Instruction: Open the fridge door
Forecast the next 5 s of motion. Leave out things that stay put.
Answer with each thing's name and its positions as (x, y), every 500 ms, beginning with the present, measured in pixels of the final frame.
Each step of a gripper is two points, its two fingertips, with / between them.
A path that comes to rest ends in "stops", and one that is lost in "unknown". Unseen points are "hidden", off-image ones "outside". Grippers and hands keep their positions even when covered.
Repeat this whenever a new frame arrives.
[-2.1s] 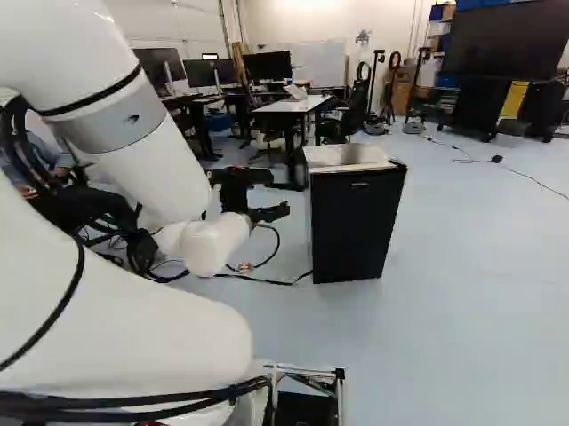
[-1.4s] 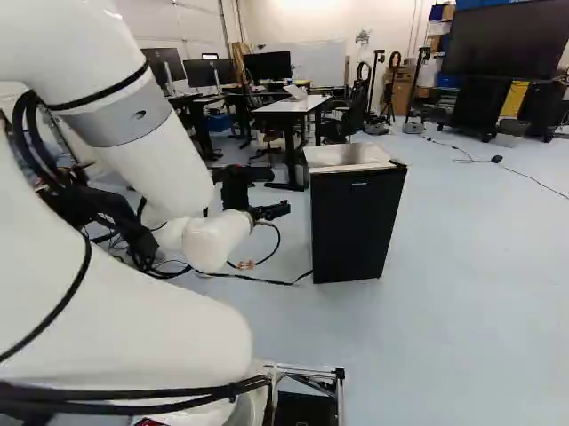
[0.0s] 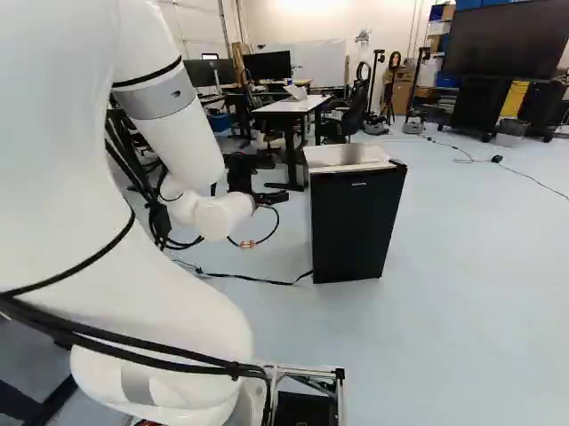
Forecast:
robot's right gripper: (248, 191)/(284, 193) (247, 187)/(282, 190) (248, 182)/(281, 187) (253, 178)/(284, 185) (257, 174)/(286, 184) (264, 180)/(291, 192) (271, 186)/(297, 200) (278, 191)/(301, 205) (283, 193)/(306, 207) (288, 194)/(310, 208) (290, 191)/(311, 206)

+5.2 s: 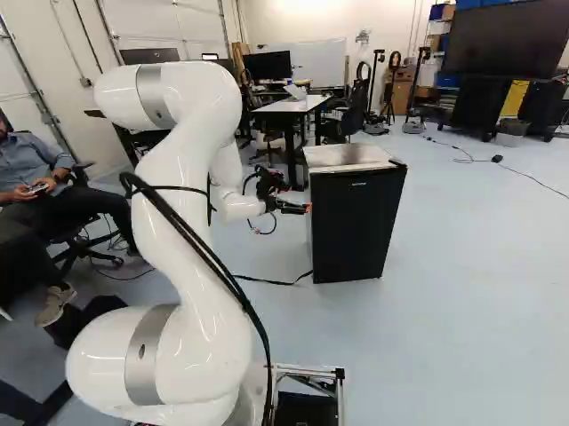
robot's right gripper: (291, 191)/(312, 205) (297, 189)/(317, 204) (303, 188)/(322, 204) (307, 187)/(326, 203) (308, 186)/(327, 202) (308, 185)/(327, 201) (308, 184)/(327, 201) (308, 184)/(327, 201) (309, 184)/(328, 200) (312, 186)/(330, 203) (319, 195)/(336, 215)

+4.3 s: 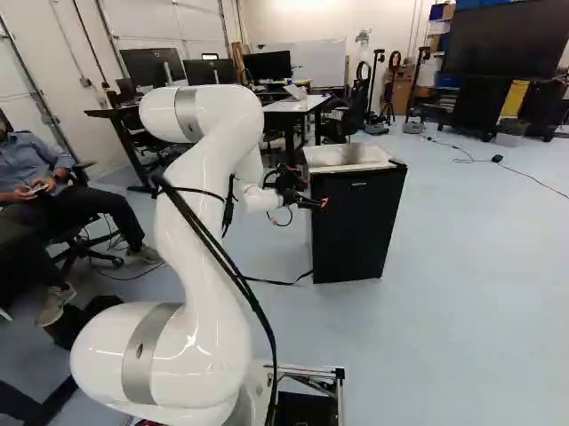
robot's right gripper: (310, 184)/(328, 201) (315, 190)/(333, 208) (320, 199)/(336, 219) (318, 198)/(335, 218) (313, 196)/(330, 216) (308, 193)/(325, 212) (304, 189)/(321, 207) (300, 186)/(317, 204) (301, 182)/(318, 201) (309, 182)/(325, 201) (318, 191)/(331, 212)

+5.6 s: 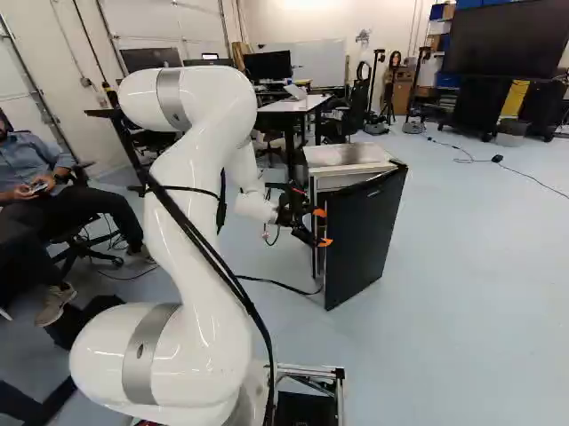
black mini fridge door: (359, 234) (365, 240) (370, 242) (374, 244) (377, 246) (378, 246) (379, 247) (389, 249) (401, 252) (412, 253) (422, 253)
robot's right gripper: (326, 218)/(332, 245) (327, 222)/(331, 250) (340, 220)/(344, 249) (358, 219)/(362, 250) (371, 218)/(374, 251) (365, 214)/(369, 245) (381, 212)/(382, 244) (398, 212)/(397, 246) (414, 215)/(409, 250) (428, 219)/(420, 254) (440, 224)/(429, 258)

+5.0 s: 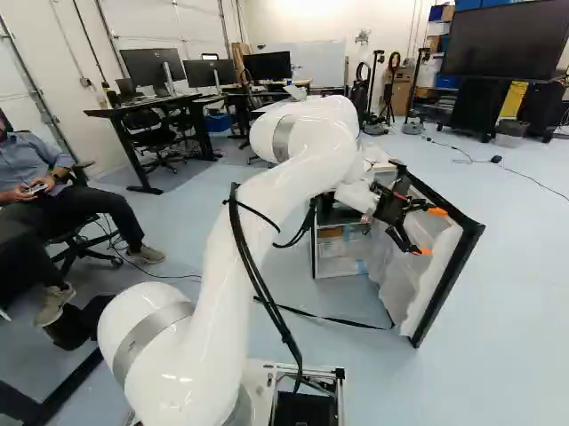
black mini fridge door: (422, 253) (429, 252) stops
robot's right gripper: (440, 224)/(429, 258) (440, 228)/(429, 262) (427, 233)/(417, 266) (411, 229)/(407, 263) (394, 225)/(397, 257) (375, 220)/(386, 251) (370, 217)/(383, 246) (366, 213)/(381, 241) (355, 204)/(374, 230) (337, 194)/(361, 216) (308, 187)/(339, 204)

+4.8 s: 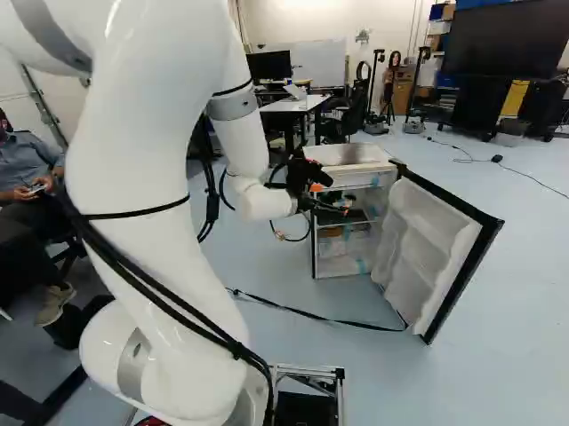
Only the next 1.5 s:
robot's right gripper: (321, 189)/(348, 208) (291, 188)/(324, 200) (267, 193)/(304, 200) (252, 199)/(290, 202)

